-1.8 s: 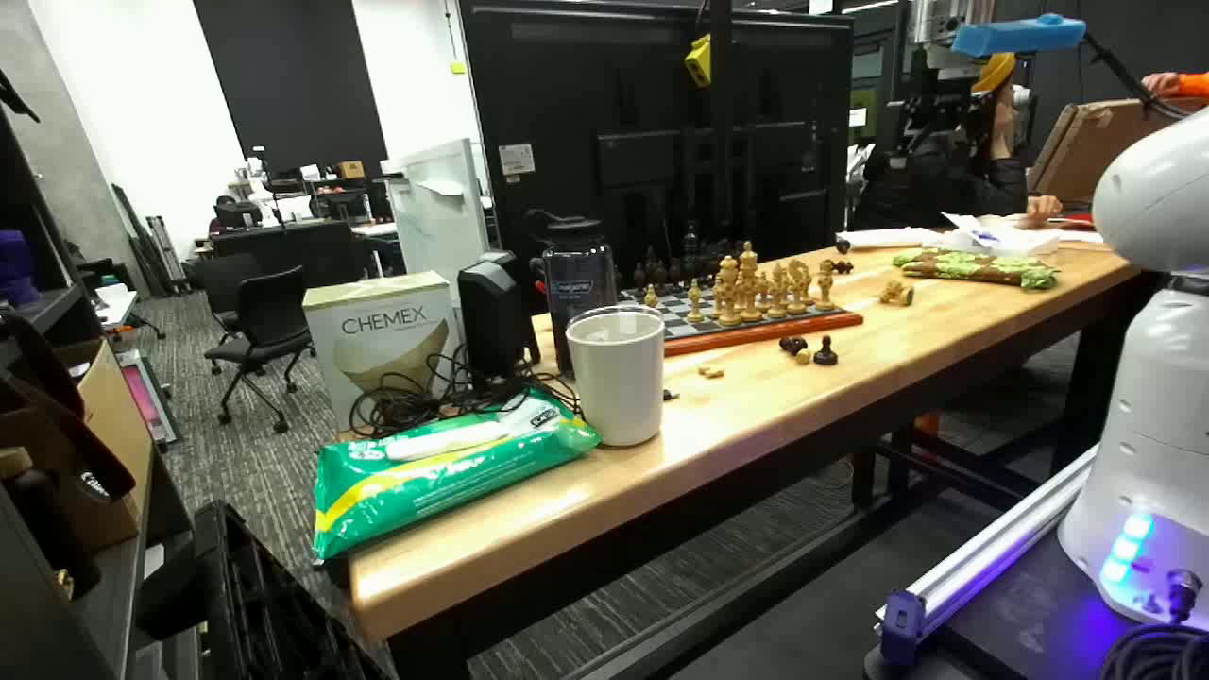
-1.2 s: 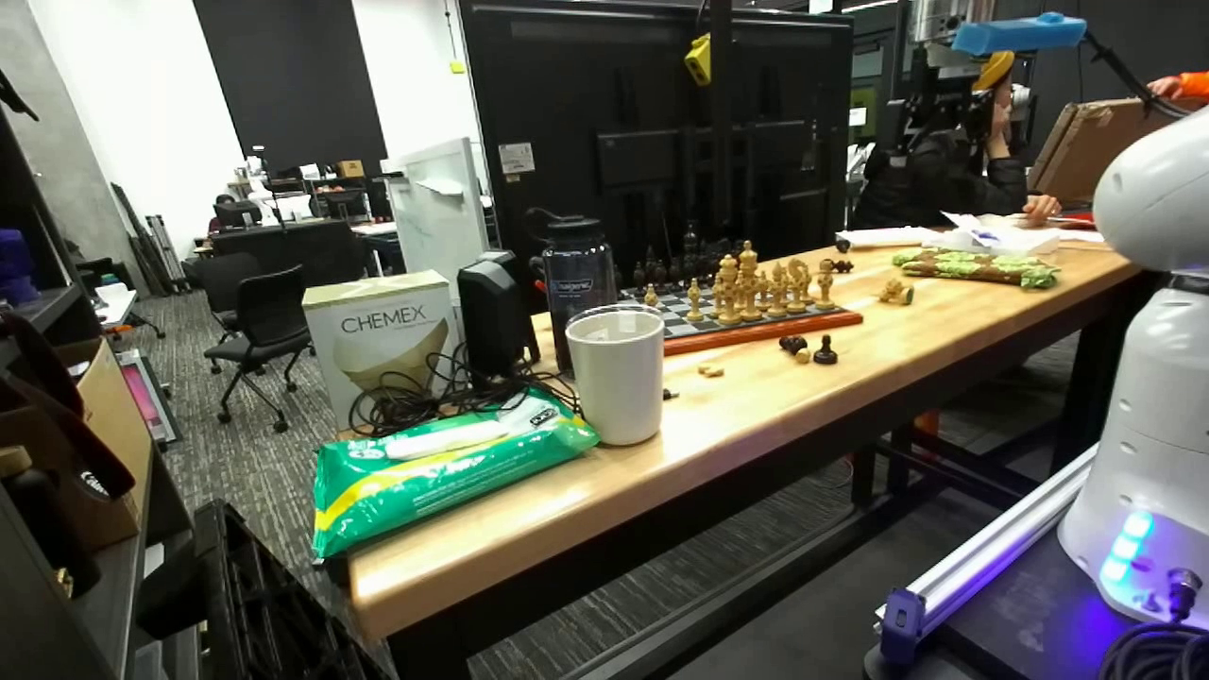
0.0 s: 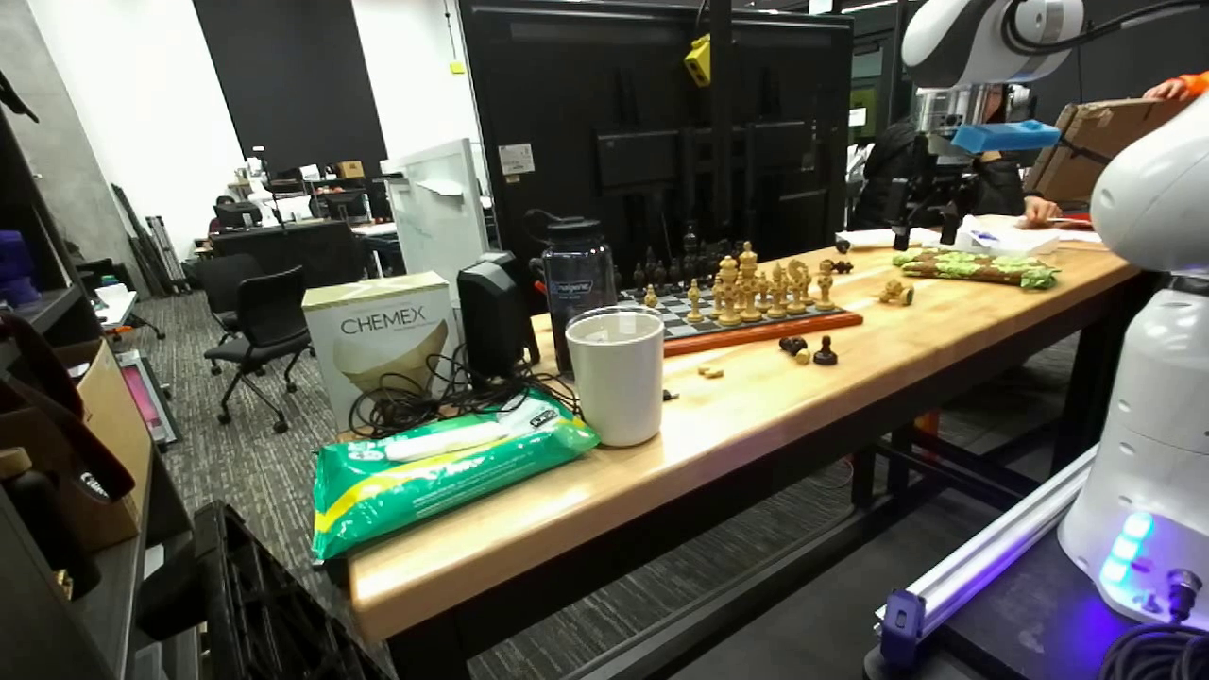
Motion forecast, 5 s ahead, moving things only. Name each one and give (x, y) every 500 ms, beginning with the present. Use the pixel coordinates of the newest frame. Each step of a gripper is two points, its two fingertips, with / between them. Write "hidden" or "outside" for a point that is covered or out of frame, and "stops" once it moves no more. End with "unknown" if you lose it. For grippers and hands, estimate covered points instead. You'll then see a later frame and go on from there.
gripper: (944, 246)/(901, 253) (943, 254)/(901, 261) (934, 273)/(893, 280) (918, 292)/(880, 296) (916, 299)/(880, 304) (911, 303)/(876, 306) (907, 303)/(873, 307) (913, 299)/(880, 304) (907, 301)/(876, 305) stops

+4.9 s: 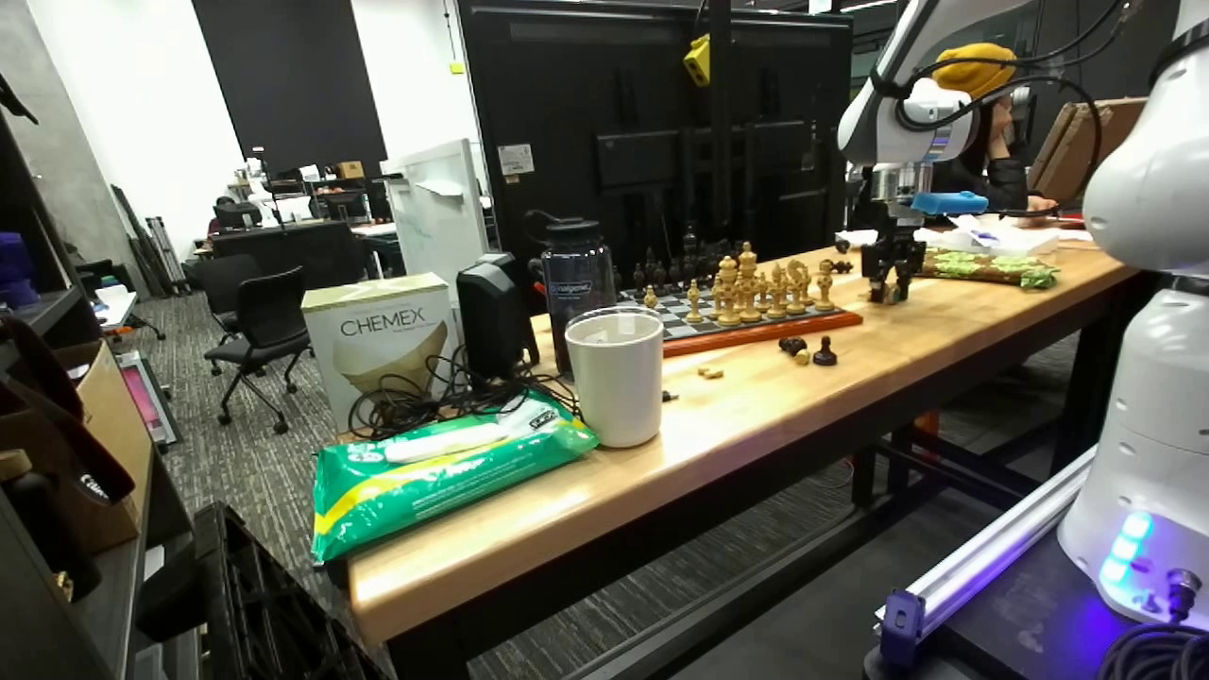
light wooden chess piece: (890, 285) (890, 269) (888, 264) (886, 259) (887, 269) (884, 283) stops
gripper: (899, 301)/(879, 304) (899, 287)/(879, 291) (891, 268)/(872, 272) (893, 274)/(873, 278) (901, 278)/(874, 282) (904, 270)/(873, 273) (908, 278)/(877, 280) (902, 283)/(877, 288) stops

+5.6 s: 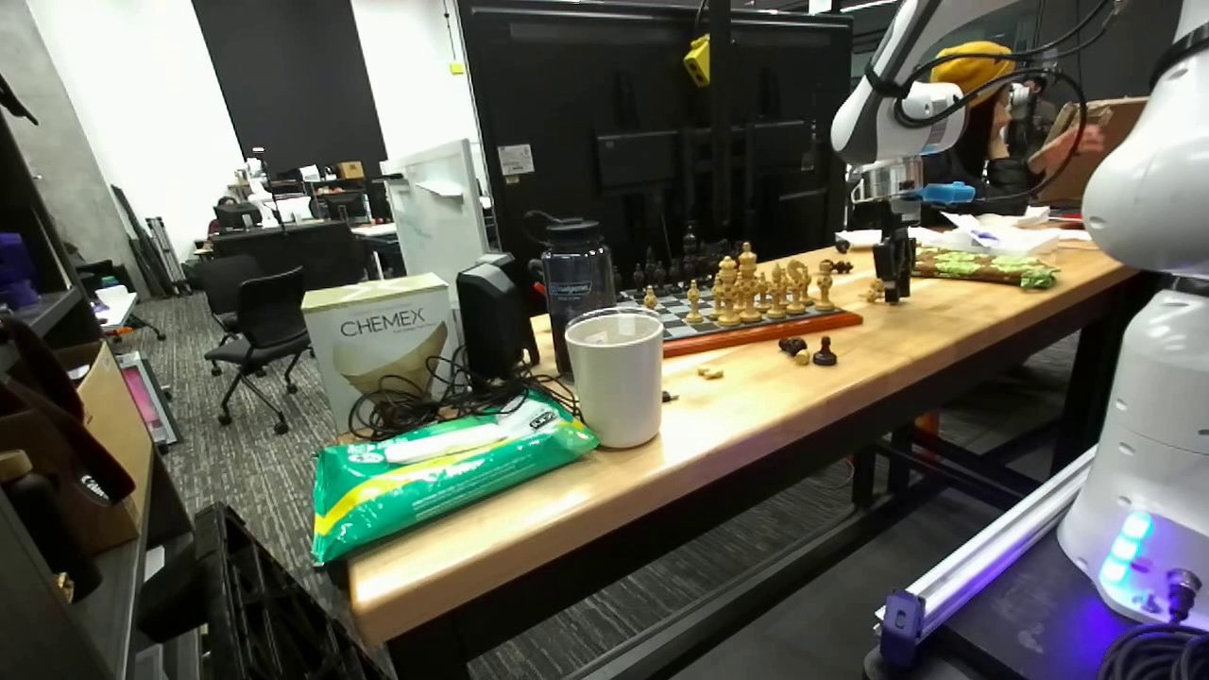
light wooden chess piece: (882, 297) (880, 293) (874, 283) (866, 270) (852, 268) (836, 264) (839, 263) (839, 263) (839, 264) (831, 268) (823, 275)
gripper: (903, 298)/(893, 303) (902, 301)/(897, 304) (887, 293)/(879, 294) (879, 281)/(868, 282) (866, 284)/(855, 283) (833, 283)/(820, 280) (846, 281)/(830, 280) (846, 284)/(830, 284) (846, 285)/(830, 285) (838, 288)/(823, 287) (826, 292)/(811, 290)

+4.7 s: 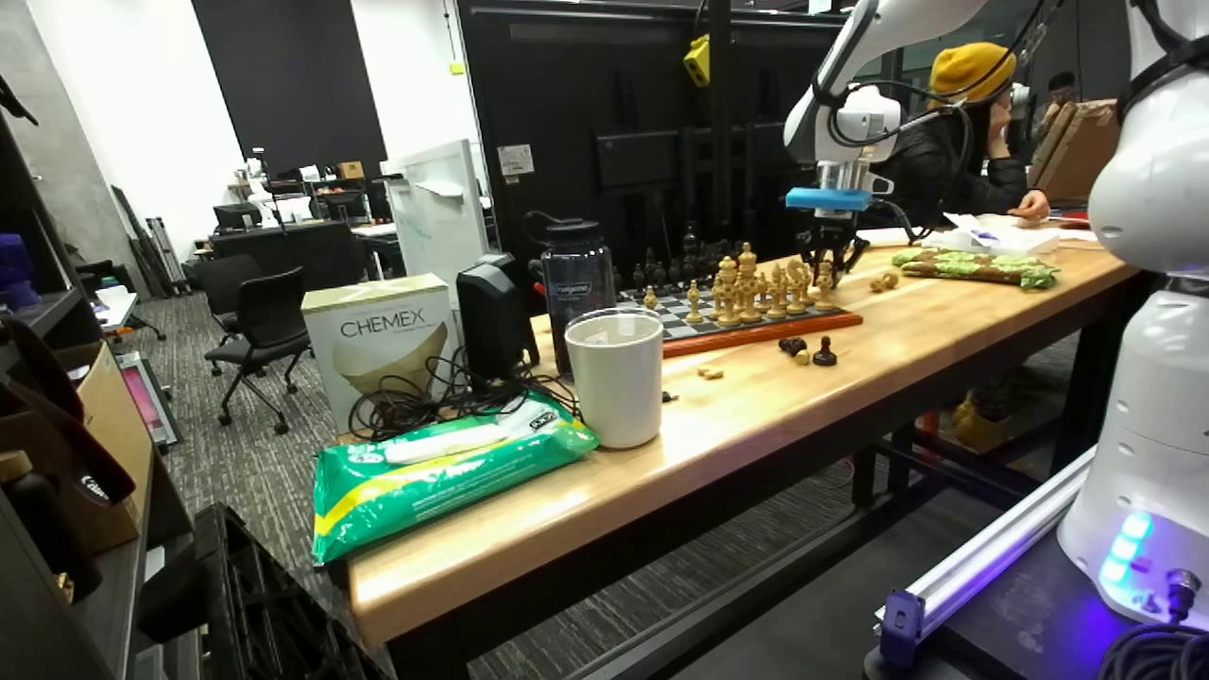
gripper: (832, 290)/(818, 288) (829, 293)/(807, 290) (842, 287)/(801, 281) (852, 288)/(809, 285) (854, 287)/(811, 286) (840, 280)/(798, 273) (841, 259)/(801, 245) (854, 261)/(814, 247) (849, 274)/(812, 260) (849, 284)/(813, 270) (838, 285)/(819, 279)

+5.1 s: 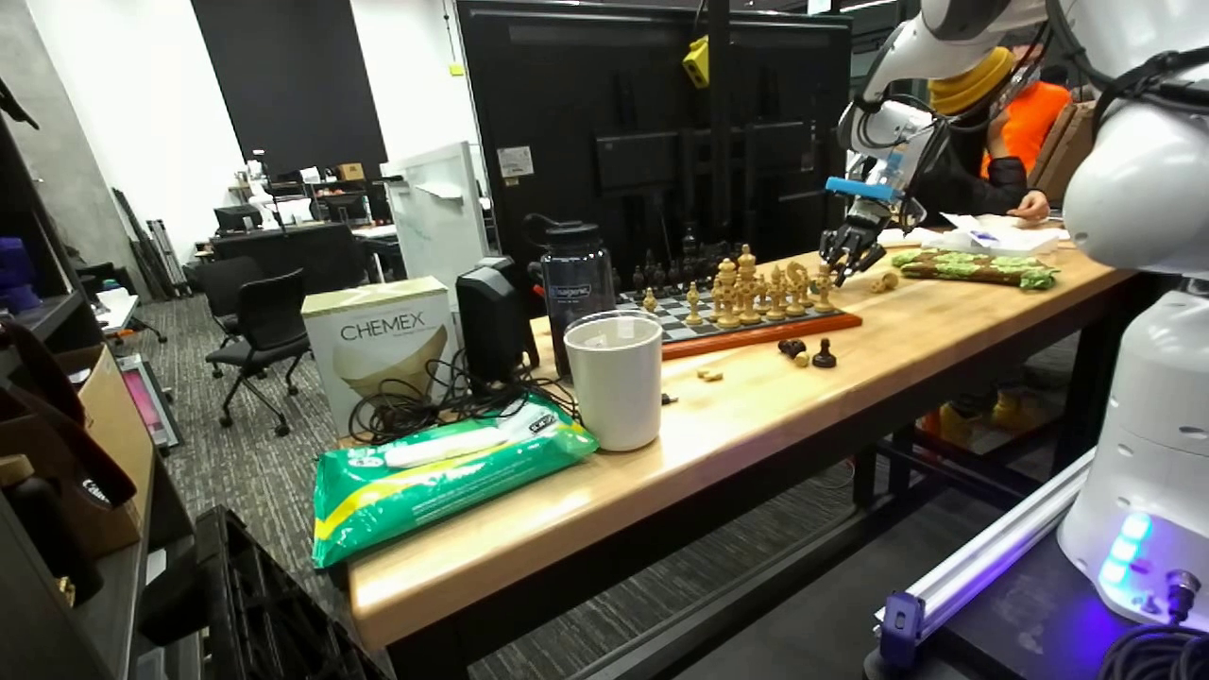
gripper: (836, 285)/(821, 280) (835, 283)/(827, 280) (836, 275)/(827, 272) (837, 271)/(827, 269) (850, 254)/(839, 254) (858, 250)/(847, 252) (852, 254)/(841, 255) (847, 258)/(837, 259) (847, 259)/(837, 261) (847, 264)/(831, 266) (853, 277)/(814, 277)

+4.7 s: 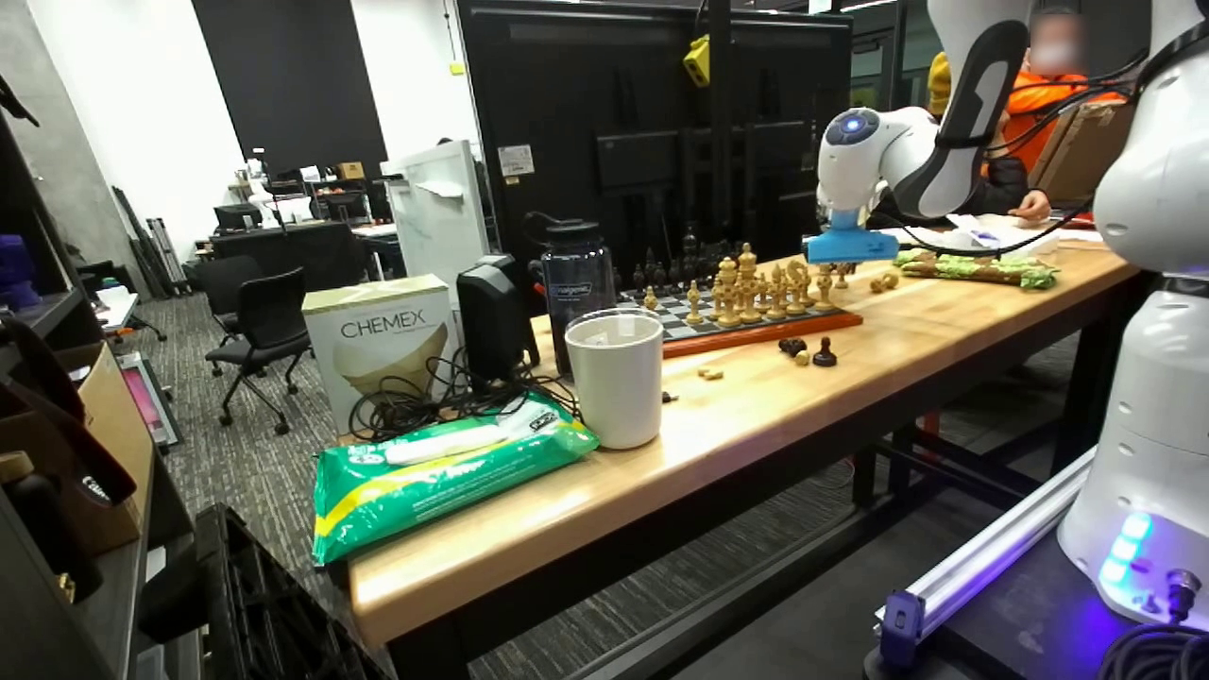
gripper: (850, 269)/(822, 271) (862, 289)/(816, 286) (856, 292)/(809, 288) (857, 247)/(809, 245) (863, 226)/(812, 226) (866, 227)/(815, 228) (889, 221)/(840, 227) (881, 221)/(846, 225) (880, 224)/(846, 229) (869, 232)/(838, 241) (867, 243)/(837, 252)

